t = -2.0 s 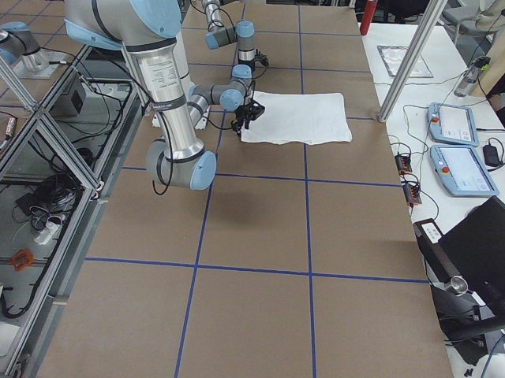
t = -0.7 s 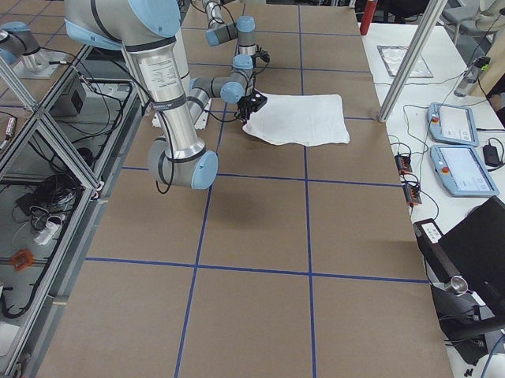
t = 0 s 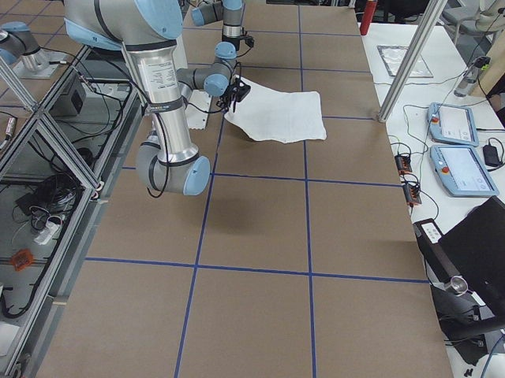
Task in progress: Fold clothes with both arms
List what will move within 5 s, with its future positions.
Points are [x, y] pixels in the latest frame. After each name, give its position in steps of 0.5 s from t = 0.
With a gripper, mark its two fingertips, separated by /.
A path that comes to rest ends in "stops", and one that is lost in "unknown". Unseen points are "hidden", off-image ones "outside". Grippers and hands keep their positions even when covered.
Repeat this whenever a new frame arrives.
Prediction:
white cloth: [279, 113] [262, 111] [265, 112] [268, 112] [271, 112] [273, 112] [274, 113] [276, 113] [279, 113] stops
robot's left gripper: [229, 78]/[229, 78] [215, 68]/[215, 69] [229, 68]/[229, 68] [248, 66]/[248, 66] [266, 70]/[266, 70] [276, 74]/[276, 75] [281, 79]/[281, 79] [286, 82]/[287, 83] [294, 77]/[295, 78] [293, 71]/[301, 76] [298, 67]/[303, 72]
robot's right gripper: [227, 110]/[226, 111] [214, 100]/[213, 101] [232, 100]/[231, 101] [248, 98]/[247, 99] [262, 100]/[261, 101] [276, 105]/[276, 106] [287, 108]/[286, 109] [290, 111]/[289, 112] [294, 110]/[291, 116] [299, 104]/[292, 117] [288, 103]/[284, 117]

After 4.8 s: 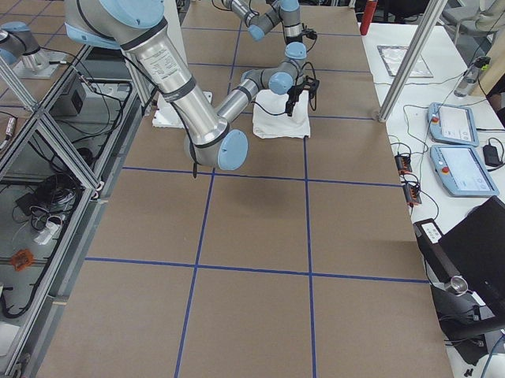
robot's left gripper: [295, 69]/[302, 74] [299, 65]/[304, 71] [299, 65]/[304, 70] [299, 65]/[304, 70] [306, 56]/[310, 61] [315, 24]/[314, 32] outside/[309, 8] outside/[302, 5] outside/[296, 6] outside/[291, 2] outside/[286, 1]
robot's right gripper: [295, 103]/[290, 116] [283, 109]/[282, 121] [295, 113]/[297, 124] [307, 115]/[310, 126] [325, 114]/[328, 126] [343, 146]/[352, 161] [335, 199]/[346, 219] [319, 227]/[328, 251] [313, 235]/[319, 260] [307, 237]/[310, 264] [302, 241]/[303, 269]

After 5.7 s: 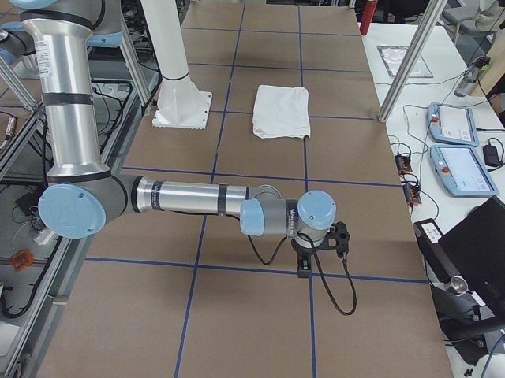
robot's right gripper: [300, 242]/[301, 270] [294, 235]/[293, 264] [293, 238]/[291, 267] stops

